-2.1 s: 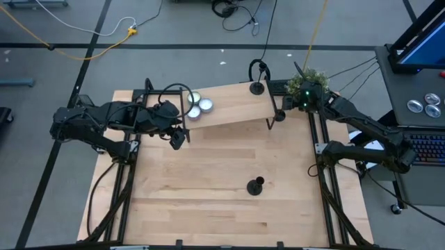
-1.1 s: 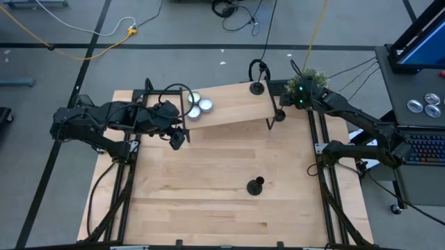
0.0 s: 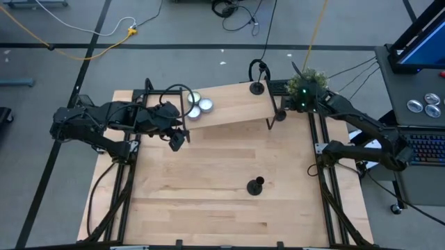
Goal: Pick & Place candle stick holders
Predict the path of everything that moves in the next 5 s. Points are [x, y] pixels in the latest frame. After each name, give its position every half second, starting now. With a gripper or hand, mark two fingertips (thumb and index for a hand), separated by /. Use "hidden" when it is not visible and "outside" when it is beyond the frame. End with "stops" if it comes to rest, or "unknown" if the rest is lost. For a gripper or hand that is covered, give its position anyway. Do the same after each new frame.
taller black candlestick holder: [283, 110] [290, 118] [287, 133] [276, 136] [254, 139] [235, 145] [234, 147] [233, 147] [233, 148] [240, 138] [251, 118]
robot's left gripper: [183, 123]/[190, 132] [188, 123]/[194, 132] [201, 124]/[205, 135] [214, 133]/[216, 146] [228, 133]/[230, 146] [239, 137]/[241, 150] [239, 136]/[242, 148] [242, 147]/[242, 147] [241, 148]/[241, 149] [248, 141]/[248, 142] [264, 108]/[264, 109]
robot's right gripper: [290, 103]/[290, 103] [296, 113]/[296, 113] [294, 131]/[294, 131] [289, 131]/[289, 131] [272, 133]/[272, 133] [254, 138]/[254, 138] [252, 139]/[252, 139] [252, 139]/[252, 139] [252, 137]/[252, 137] [266, 135]/[266, 135] [281, 125]/[281, 125]

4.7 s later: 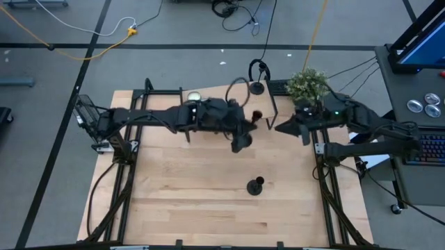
taller black candlestick holder: [247, 129] [255, 108] [260, 95] stops
robot's left gripper: [256, 126]/[257, 127] [268, 100]/[268, 101] [268, 87]/[268, 87] [267, 88]/[267, 88] [267, 90]/[267, 91] [266, 89]/[267, 90] [265, 86]/[268, 92] [261, 86]/[268, 96] [254, 87]/[262, 99] [240, 92]/[247, 105] [237, 120]/[239, 133]
robot's right gripper: [275, 129]/[275, 129] [283, 128]/[283, 128] [283, 131]/[283, 131] [283, 131]/[283, 131] [283, 131]/[283, 131] [283, 130]/[283, 130] [283, 130]/[283, 130] [283, 130]/[283, 130] [283, 130]/[283, 130] [283, 130]/[283, 130] [270, 141]/[270, 141]

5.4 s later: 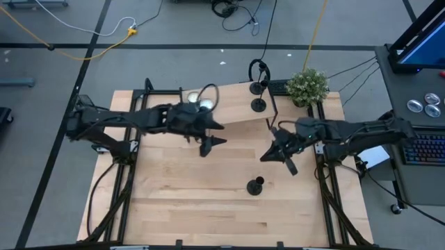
shorter black candlestick holder: [256, 185] [256, 185] [256, 185] [256, 185] [256, 185] [256, 183] [244, 169] [239, 160] stops
robot's left gripper: [225, 128]/[227, 140] [209, 131]/[211, 143] [208, 136]/[210, 148] [208, 136]/[210, 148] [208, 136]/[210, 148] [208, 136]/[210, 148] [219, 135]/[220, 148] [237, 145]/[239, 158] [248, 151]/[248, 164] [248, 152]/[248, 161] [246, 157]/[246, 158]
robot's right gripper: [261, 159]/[261, 159] [263, 178]/[263, 178] [262, 183]/[262, 181] [261, 179]/[262, 173] [260, 179]/[261, 172] [262, 175]/[262, 174] [251, 162]/[251, 161] [249, 153]/[249, 152] stops

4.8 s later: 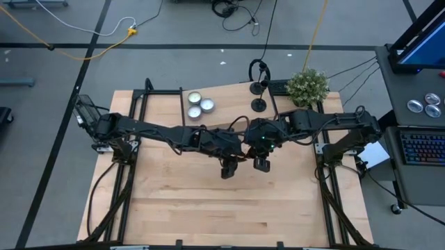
shorter black candlestick holder: [239, 158] [239, 158] [240, 152] [241, 139] [242, 117] [242, 94] [244, 87] [245, 88] stops
robot's left gripper: [246, 155]/[247, 159] [246, 158]/[246, 159] [246, 157]/[246, 158] [252, 123]/[252, 124] [246, 90]/[246, 90] [246, 81]/[247, 81] [246, 81]/[247, 81] [247, 82]/[248, 82] [245, 80]/[249, 85] [237, 75]/[245, 83] [207, 91]/[214, 101]
robot's right gripper: [249, 154]/[249, 154] [249, 154]/[249, 154] [252, 158]/[254, 151] [273, 155]/[274, 151] [280, 158]/[280, 158] [281, 156]/[281, 156] [282, 155]/[282, 155] [282, 155]/[282, 155] [282, 155]/[282, 155] [282, 155]/[282, 155] [288, 148]/[288, 148]

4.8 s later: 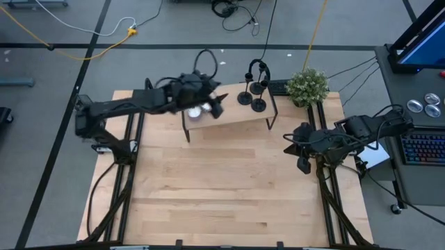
robot's left gripper: [222, 82]/[229, 92] [190, 108]/[196, 118] [184, 132]/[186, 143] [178, 139]/[178, 149] [169, 135]/[169, 145] [174, 139]/[174, 148] [174, 136]/[175, 146] stops
robot's right gripper: [284, 152]/[284, 152] [294, 146]/[294, 146] [293, 147]/[293, 147] [292, 153]/[292, 153] [303, 146]/[303, 146] [291, 158]/[291, 158] [288, 155]/[288, 155] [282, 159]/[282, 159] stops

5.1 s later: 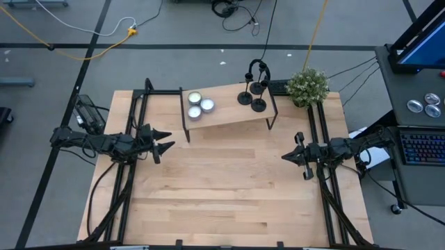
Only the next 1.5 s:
gloved human hand: outside outside [438, 190]/[410, 182] [430, 182]/[403, 177]

